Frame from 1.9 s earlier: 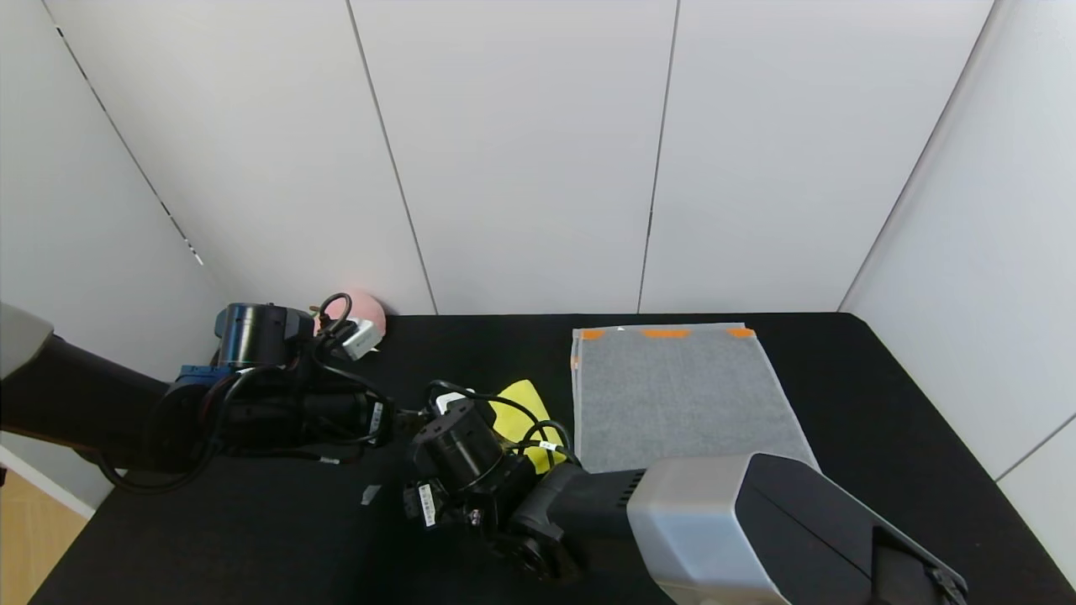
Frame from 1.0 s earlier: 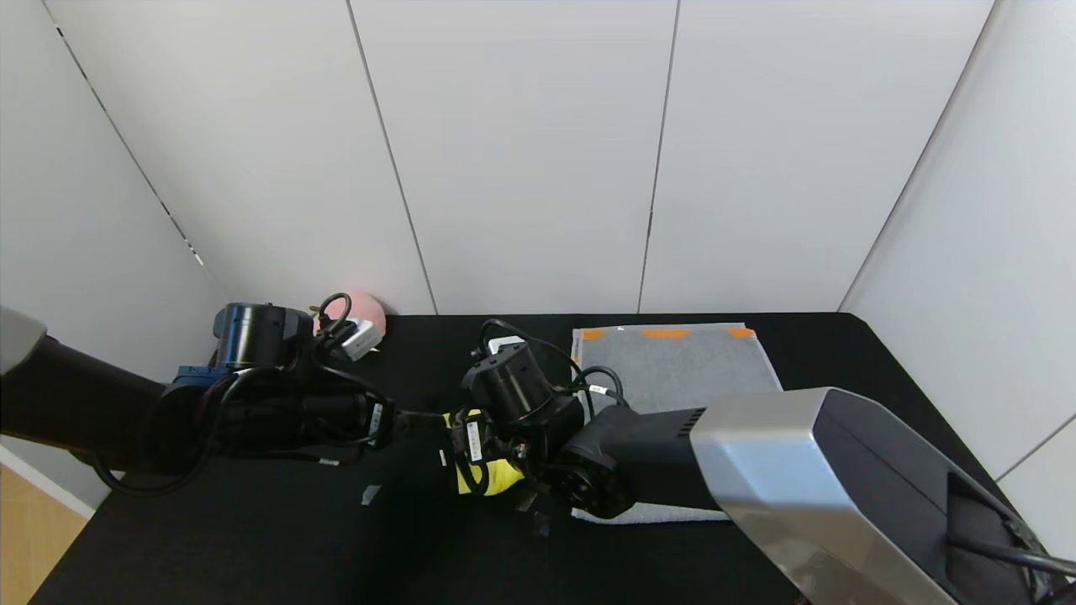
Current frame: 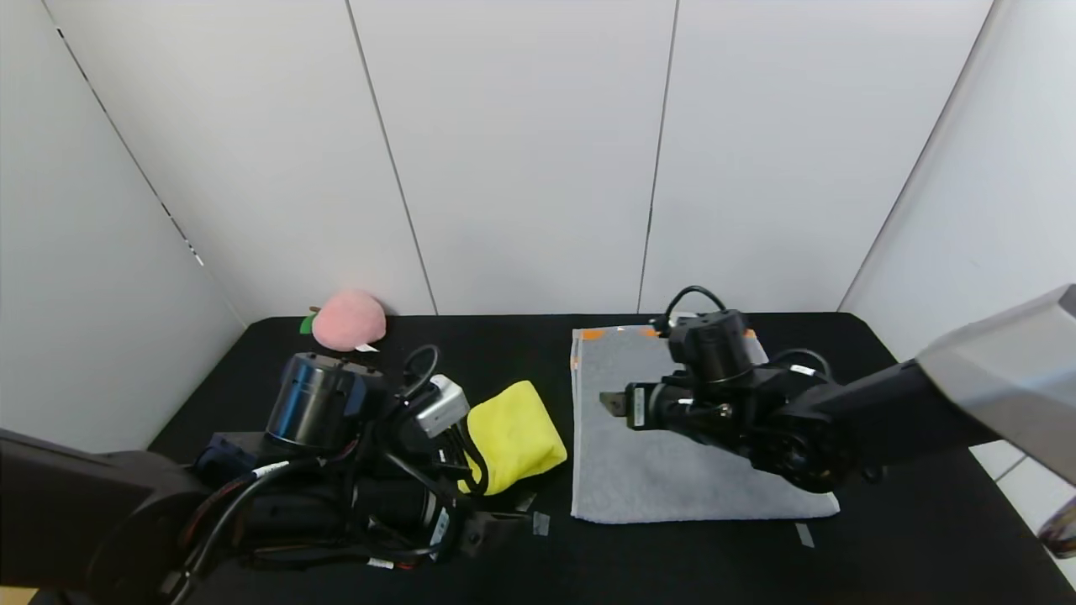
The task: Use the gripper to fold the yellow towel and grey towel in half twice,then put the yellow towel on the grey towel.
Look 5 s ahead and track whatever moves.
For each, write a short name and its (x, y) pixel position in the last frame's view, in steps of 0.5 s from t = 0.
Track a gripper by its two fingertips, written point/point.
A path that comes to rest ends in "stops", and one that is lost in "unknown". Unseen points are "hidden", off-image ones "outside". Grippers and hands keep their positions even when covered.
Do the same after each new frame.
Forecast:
robot's left gripper: (462, 469)/(520, 513) (504, 517)/(564, 577) (549, 499)/(610, 555) (564, 486)/(627, 535) (553, 471)/(612, 508) (553, 481)/(610, 515) (558, 484)/(614, 519) (572, 495)/(630, 534) (576, 490)/(634, 529) (575, 478)/(632, 515) (593, 495)/(616, 510)
robot's right gripper: (602, 395)/(664, 394) (693, 379)/(751, 388) (788, 397)/(840, 409) (828, 416)/(879, 431) (835, 433)/(884, 448) (831, 438)/(880, 453) stops

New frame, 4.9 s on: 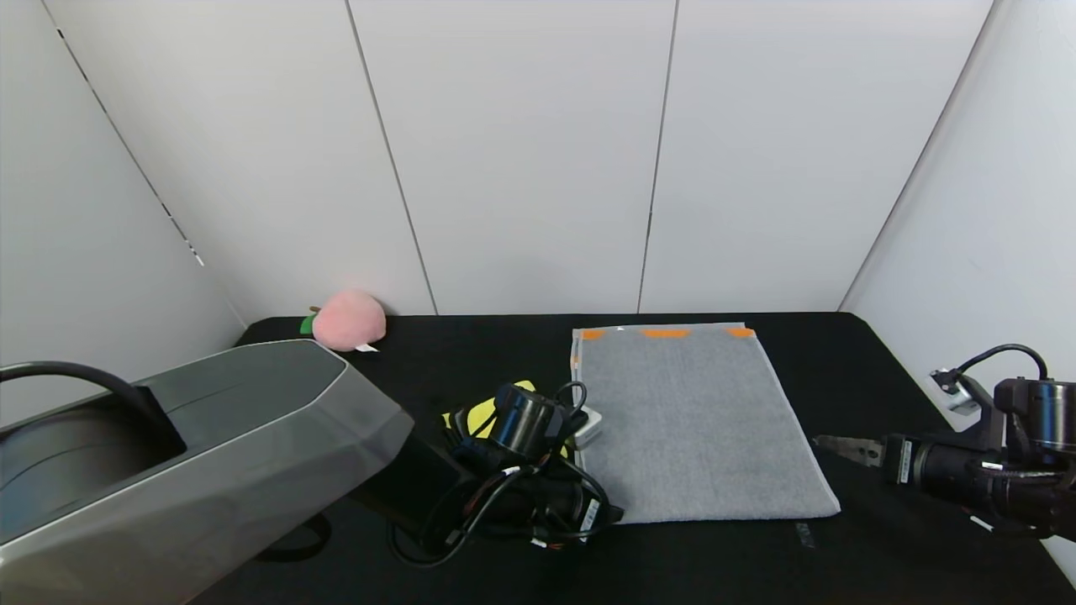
robot's left gripper: (591, 493)/(618, 510) (602, 504)/(605, 505) (600, 503)/(603, 505) (599, 502)/(602, 504) (599, 502)/(602, 504) (599, 502)/(602, 503) (599, 502)/(602, 504) (599, 502)/(601, 504) (587, 494)/(590, 496) (570, 491)/(573, 493) (565, 492)/(569, 494)
robot's right gripper: (825, 442)/(873, 456) (821, 448)/(870, 461) (805, 465)/(852, 475) (793, 482)/(839, 490) (789, 489)/(836, 497) (792, 494)/(830, 500) (810, 499)/(812, 499) (810, 498)/(813, 499) (818, 487)/(821, 488) (830, 480)/(833, 480) (843, 477)/(845, 477)

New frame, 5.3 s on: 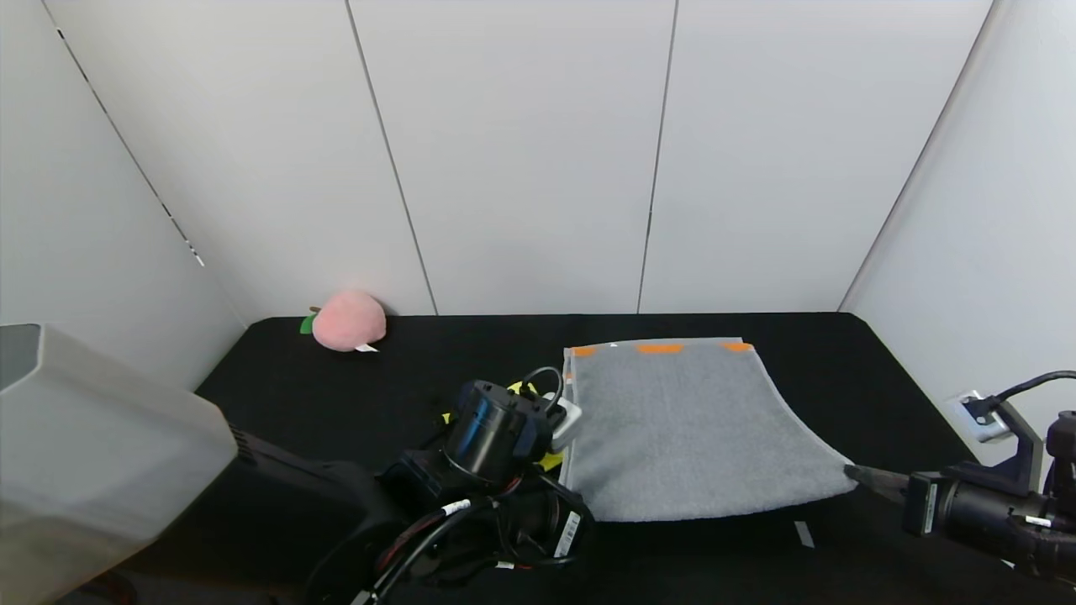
grey towel with orange marks: (689, 435) (692, 456) (700, 477) (697, 471) (692, 456) (691, 448) (690, 443) (683, 440) (677, 437) stops
robot's left gripper: (572, 495)/(575, 497) (569, 504)/(574, 506) (565, 517)/(569, 521) (560, 505)/(564, 508) (565, 465)/(569, 468) (568, 436)/(571, 438) (569, 409)/(572, 410) (569, 404)/(572, 405) (564, 398)/(567, 400) (570, 400)/(573, 402) (555, 389)/(590, 407)
robot's right gripper: (852, 471)/(855, 471) (869, 490)/(871, 490) (895, 512)/(898, 511) (893, 487)/(896, 487) (868, 459)/(871, 460) (841, 428)/(843, 428) (819, 405)/(822, 405) (805, 396)/(807, 397) (788, 388)/(790, 388) (783, 386)/(792, 389) (774, 381)/(804, 389)

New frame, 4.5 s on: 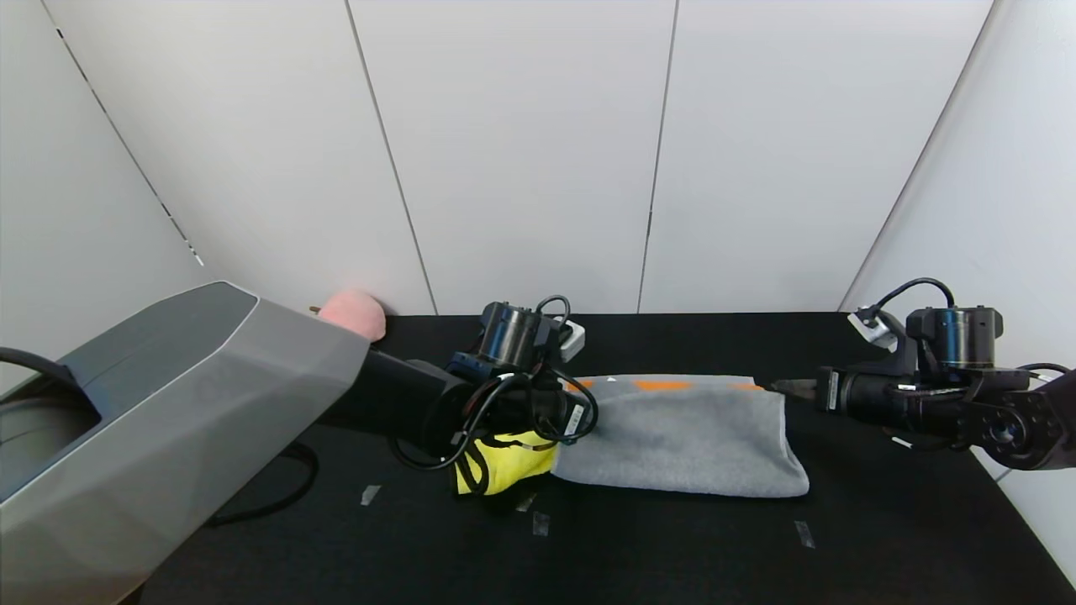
robot's left gripper: (570, 400)/(574, 402) (554, 388)/(590, 406) (530, 355)/(582, 377) (525, 341)/(584, 365) (519, 334)/(581, 358) stops
robot's right gripper: (782, 386)/(793, 389) (774, 381)/(804, 389) (777, 381)/(815, 392) (774, 391)/(815, 403) (767, 407)/(810, 417) (763, 424)/(808, 434) (746, 442)/(793, 450) (746, 452)/(783, 457) (763, 455)/(766, 456) (765, 449)/(768, 450) (801, 409)/(804, 410)

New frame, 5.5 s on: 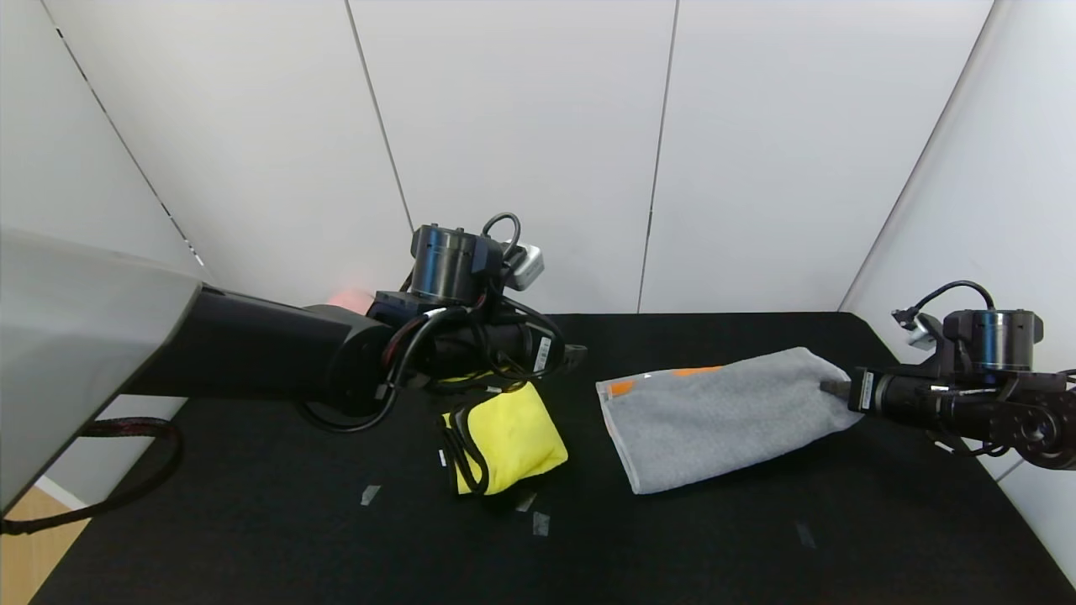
grey towel with orange marks: (720, 417) (715, 419) (709, 420) (691, 422) (680, 424) stops
robot's right gripper: (827, 387)/(831, 388) (829, 386)/(833, 387) (792, 392)/(796, 392) (729, 405)/(733, 405) (687, 416)/(691, 416) (674, 424)/(677, 424) (644, 436)/(675, 432) (628, 446)/(671, 438) (608, 454)/(659, 440) (618, 417)/(672, 406) (669, 353)/(723, 351)

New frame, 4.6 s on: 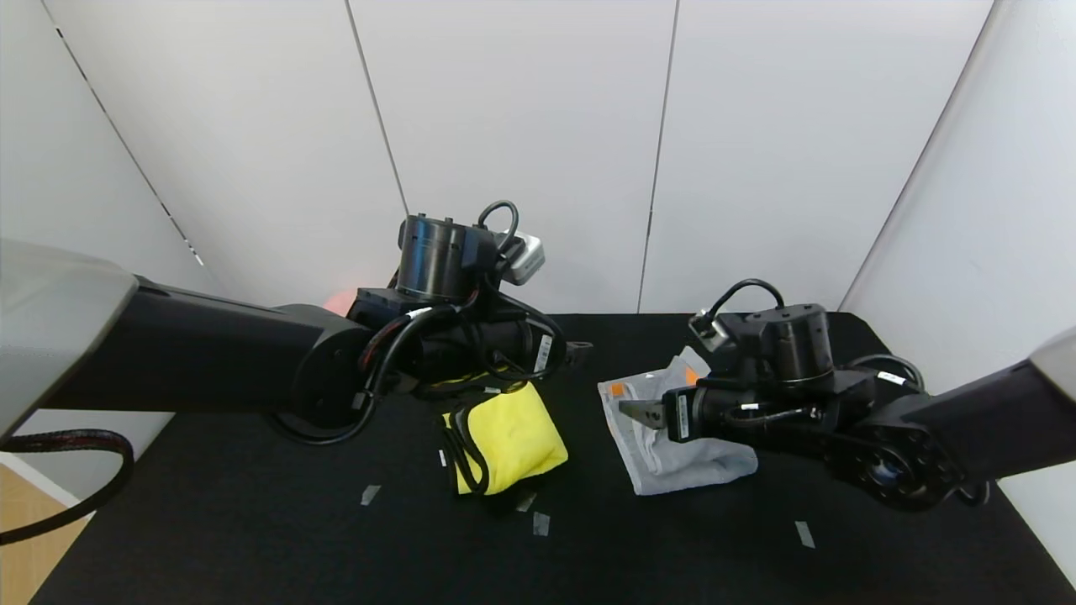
robot's left gripper: (519, 319)/(587, 346) (519, 320)/(588, 347) (521, 320)/(589, 347) (520, 318)/(589, 345) (519, 318)/(588, 345) (518, 316)/(587, 343) (518, 316)/(587, 343) (516, 313)/(586, 340) (516, 313)/(586, 340) (517, 314)/(587, 342) (563, 339)/(636, 346)
robot's right gripper: (626, 404)/(680, 394) (677, 347)/(731, 347) (684, 351)/(737, 352) (677, 382)/(728, 382) (670, 391)/(721, 391) (680, 386)/(731, 388) (671, 380)/(721, 382) (643, 390)/(692, 388) (608, 391)/(658, 384) (603, 395)/(653, 384) (666, 377)/(717, 373)

